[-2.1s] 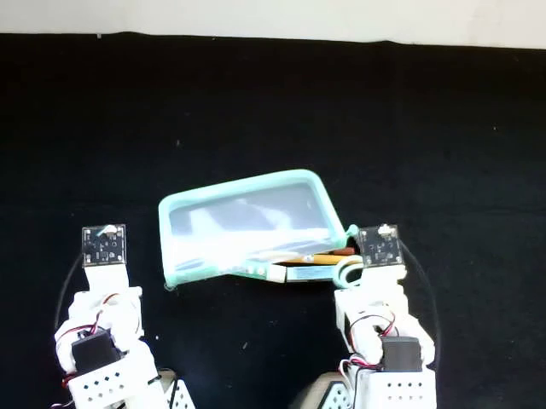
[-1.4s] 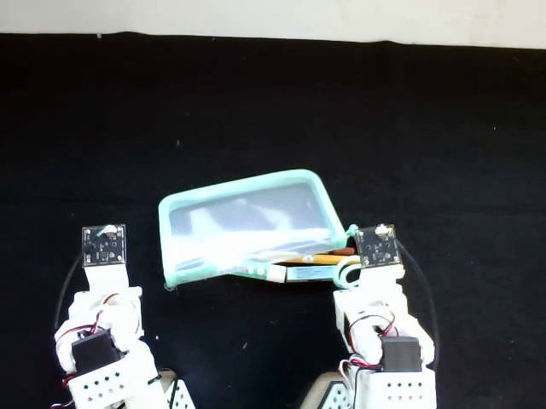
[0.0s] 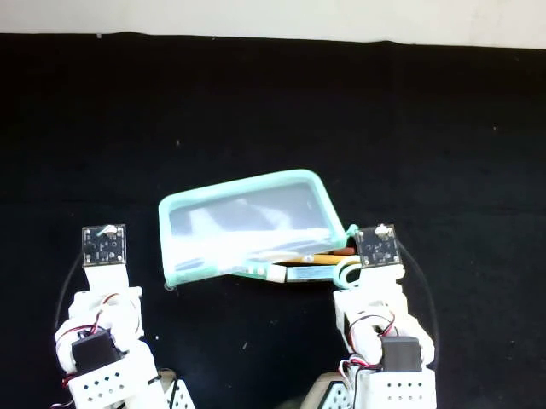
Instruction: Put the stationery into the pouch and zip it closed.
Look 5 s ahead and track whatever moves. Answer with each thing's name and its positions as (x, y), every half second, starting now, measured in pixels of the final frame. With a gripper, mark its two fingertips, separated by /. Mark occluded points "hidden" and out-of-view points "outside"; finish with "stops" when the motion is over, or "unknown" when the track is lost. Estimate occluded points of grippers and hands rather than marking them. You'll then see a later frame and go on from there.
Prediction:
translucent mint zipper pouch: (251, 226) (251, 226) (251, 226) (251, 226) (251, 226) (251, 226) (251, 226) (251, 226) (251, 226) (251, 226) (261, 221)
left gripper: (133, 319)/(125, 320) (132, 314)/(124, 315) (108, 276)/(99, 276) (78, 215)/(67, 213) (144, 220)/(125, 207) (184, 227)/(161, 206) (186, 237)/(163, 215) (185, 239)/(168, 223) (184, 239)/(173, 228) (184, 239)/(173, 228) (195, 240)/(182, 227)
right gripper: (354, 310)/(363, 309) (352, 305)/(360, 304) (381, 248)/(391, 245) (409, 231)/(435, 233) (404, 252)/(431, 249) (401, 268)/(428, 260) (400, 275)/(425, 266) (398, 289)/(421, 278) (396, 302)/(413, 292) (399, 283)/(408, 279) (421, 218)/(432, 216)

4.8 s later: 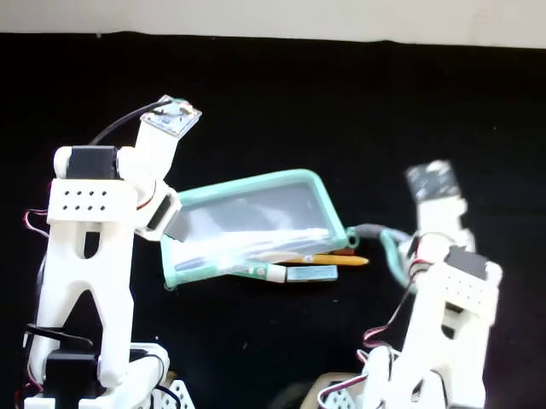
translucent mint zipper pouch: (251, 226) (276, 215) (269, 229) (321, 308) (328, 285) (324, 272) (321, 260) (316, 245) (306, 223) (296, 200) (327, 220)
left gripper: (184, 239)/(173, 228) (210, 241)/(195, 226) (232, 202)/(201, 177) (233, 161)/(180, 143) (278, 233)/(234, 198) (263, 241)/(233, 207) (248, 249)/(231, 217) (239, 255)/(231, 224) (257, 257)/(237, 225) (275, 259)/(243, 226) (274, 252)/(245, 222)
right gripper: (409, 254)/(417, 251) (440, 164)/(453, 164) (457, 156)/(473, 145) (482, 152)/(500, 133) (406, 124)/(422, 105) (402, 79)/(418, 67) (398, 35)/(413, 30) (396, 0)/(412, 0) (408, 0)/(426, 0) (420, 0)/(439, 0) (406, 1)/(424, 0)

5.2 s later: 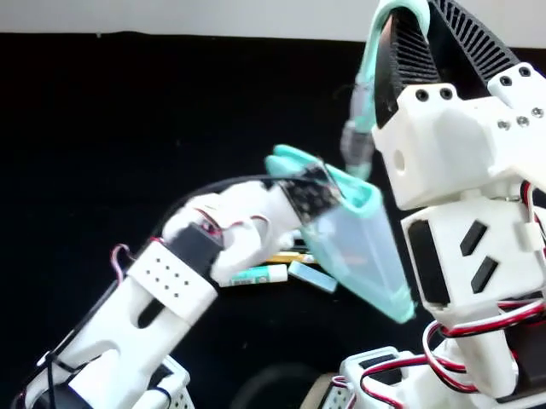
translucent mint zipper pouch: (343, 232) (355, 215) (366, 198) (349, 218) (324, 247) (316, 281) (322, 308) (322, 305) (324, 301) stops
left gripper: (271, 249)/(246, 221) (281, 232)/(256, 206) (291, 216)/(267, 191) (298, 214)/(274, 189) (305, 216)/(281, 189) (307, 222)/(282, 196) (237, 160)/(205, 137) (193, 150)/(142, 133) (209, 190)/(154, 168) (245, 232)/(195, 200) (251, 269)/(195, 225)
right gripper: (398, 2)/(415, 0) (383, 6)/(400, 0) (368, 10)/(384, 0) (353, 30)/(369, 16) (338, 54)/(353, 37) (322, 99)/(334, 87) (322, 99)/(335, 89) (310, 89)/(323, 79) (304, 82)/(317, 72) stops

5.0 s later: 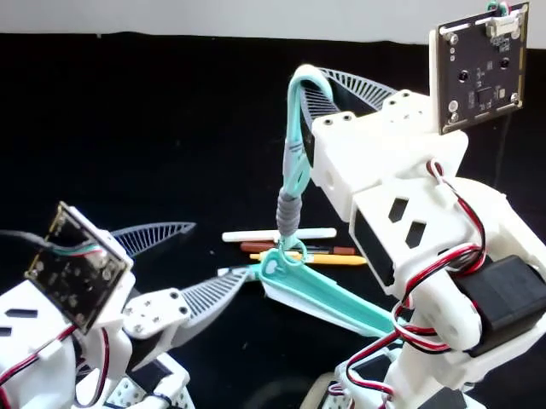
translucent mint zipper pouch: (326, 297) (326, 297) (327, 297) (312, 290) (285, 280) (236, 247) (215, 231) (199, 222) (200, 213) stops
left gripper: (251, 269)/(195, 225) (264, 265)/(217, 222) (277, 256)/(231, 218) (264, 241)/(230, 213) (238, 219)/(221, 205) (186, 185)/(178, 180) (158, 172)/(149, 170) (127, 167)/(118, 166) (118, 169)/(110, 168) stops
right gripper: (304, 79)/(317, 68) (304, 79)/(317, 68) (304, 79)/(317, 68) (307, 78)/(321, 67) (311, 75)/(326, 66) (321, 75)/(335, 67) (355, 84)/(370, 79) (400, 97)/(415, 94) (430, 104)/(443, 101) (434, 117)/(445, 114) (409, 140)/(420, 137)

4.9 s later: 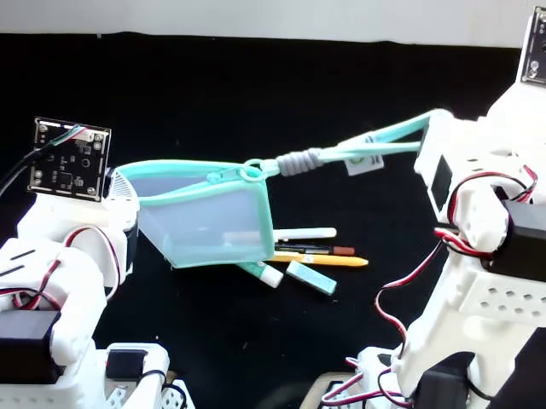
translucent mint zipper pouch: (200, 212) (194, 223) (166, 215) (134, 202) (101, 189) (142, 219) (184, 250) (191, 273) (185, 280) stops
green and white glue stick: (250, 266) (248, 269) (247, 271) (246, 271) (246, 272) (245, 273) (244, 273) (241, 279) hidden hidden hidden
left gripper: (118, 170)/(110, 169) (111, 170)/(103, 169) (97, 158)/(88, 158) (80, 144)/(71, 144) (63, 130)/(54, 130) (96, 120)/(65, 121) (129, 110)/(76, 111) (197, 194)/(153, 180) (253, 313)/(234, 279) (268, 351)/(257, 312) (270, 310)/(249, 276)
right gripper: (432, 120)/(443, 117) (319, 221)/(330, 217) (307, 247)/(322, 242) (319, 255)/(340, 248) (332, 262)/(358, 254) (331, 264)/(358, 255) (330, 265)/(357, 256) (341, 261)/(369, 254) (361, 264)/(389, 260) (371, 266)/(400, 265) (376, 266)/(405, 266)

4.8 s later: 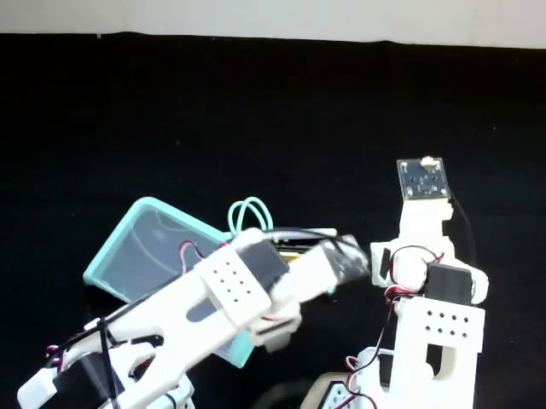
translucent mint zipper pouch: (185, 280) (185, 280) (185, 280) (185, 280) (185, 280) (185, 280) (185, 279) (184, 265) (200, 240) (224, 218) (227, 213)
green and white glue stick: hidden (239, 283) (239, 283) (239, 283) (239, 283) (239, 283) (239, 281) (245, 273) (249, 267) stops
left gripper: (270, 349)/(258, 311) (269, 252)/(236, 224) (200, 193)/(157, 175) (194, 191)/(151, 175) (189, 190)/(147, 175) (189, 190)/(147, 175) (189, 190)/(147, 175) (189, 191)/(147, 175) (205, 208)/(157, 186) (222, 232)/(171, 202) (241, 231)/(199, 196)
right gripper: (374, 266)/(403, 266) (381, 265)/(409, 267) (320, 235)/(350, 232) (282, 227)/(309, 223) (250, 221)/(273, 217) (246, 223)/(260, 220) (255, 211)/(263, 210) (269, 168)/(278, 166) (315, 103)/(325, 100) (364, 43)/(376, 42) (355, 28)/(368, 27)

